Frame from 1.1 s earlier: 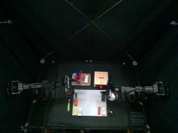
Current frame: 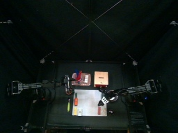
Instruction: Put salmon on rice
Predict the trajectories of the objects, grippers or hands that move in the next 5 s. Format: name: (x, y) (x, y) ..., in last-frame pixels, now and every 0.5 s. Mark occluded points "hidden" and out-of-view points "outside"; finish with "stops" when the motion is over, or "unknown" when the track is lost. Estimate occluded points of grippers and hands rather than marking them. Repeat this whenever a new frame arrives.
pink salmon slice: (99, 111) (99, 111) (99, 111) (99, 111) (99, 111) (99, 111) (100, 110) (102, 109) (104, 110) (104, 110) (104, 111)
robot's right gripper: (101, 104) (100, 108) (99, 110) (99, 111) (99, 111) (98, 111) (98, 111) (102, 108) (103, 111) (104, 111) (104, 112)

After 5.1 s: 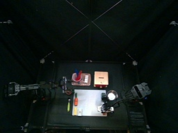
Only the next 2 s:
robot's right gripper: (104, 112) (103, 112) (104, 110) (103, 100) (104, 91)

